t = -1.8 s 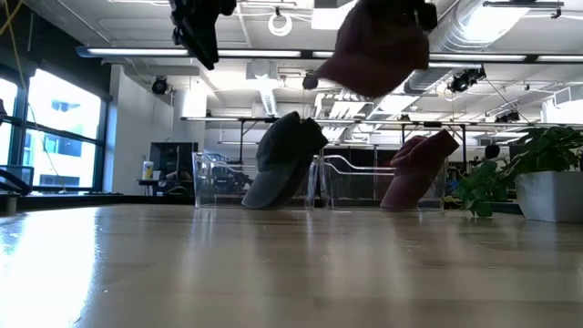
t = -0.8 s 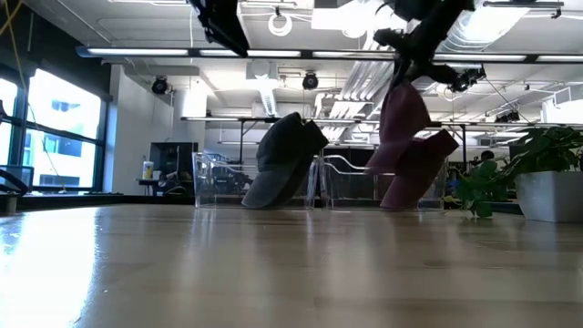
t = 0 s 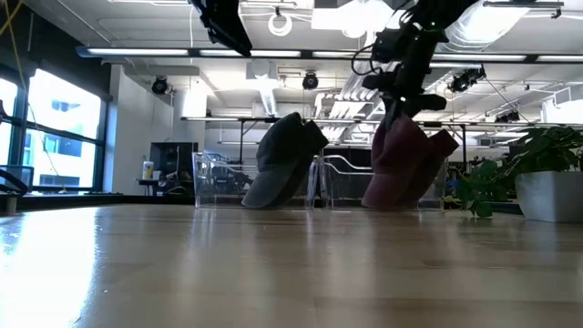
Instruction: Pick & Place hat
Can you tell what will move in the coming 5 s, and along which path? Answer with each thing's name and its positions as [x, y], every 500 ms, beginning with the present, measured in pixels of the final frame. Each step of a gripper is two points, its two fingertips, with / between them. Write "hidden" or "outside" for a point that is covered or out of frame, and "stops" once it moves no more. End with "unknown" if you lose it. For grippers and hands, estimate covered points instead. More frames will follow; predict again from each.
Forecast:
robot's left gripper: [249, 54]/[250, 48] [247, 55]/[249, 48] [252, 51]/[253, 43] [252, 51]/[253, 43] [252, 50]/[254, 42] [251, 42]/[254, 33] [256, 35]/[262, 24] [266, 5]/outside outside outside [143, 11]/[142, 6]
robot's right gripper: [388, 132]/[395, 133] [402, 100]/[417, 104] [363, 133]/[364, 134] [384, 121]/[384, 121] [412, 146]/[412, 146] [415, 81]/[415, 81] outside outside [475, 20]/[475, 21] [462, 61]/[462, 61] [462, 62]/[462, 63]

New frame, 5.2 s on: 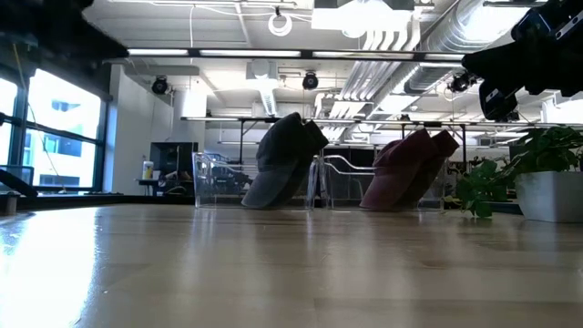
robot's left gripper: [130, 47]/[129, 45] [130, 73]/[130, 73] [128, 68]/[128, 68] [132, 88]/[132, 88] [133, 86]/[133, 86] [136, 76]/[136, 76] [148, 83]/[148, 83] [143, 79]/[143, 79] stops
robot's right gripper: [462, 62]/[462, 63] [463, 62]/[462, 64] [463, 63]/[462, 64] [462, 64]/[462, 65] [462, 64]/[462, 65] [462, 64]/[462, 65] [462, 64]/[462, 65] [463, 64]/[462, 65] [462, 66]/[461, 67] [464, 78]/[463, 79] [464, 78]/[463, 79]

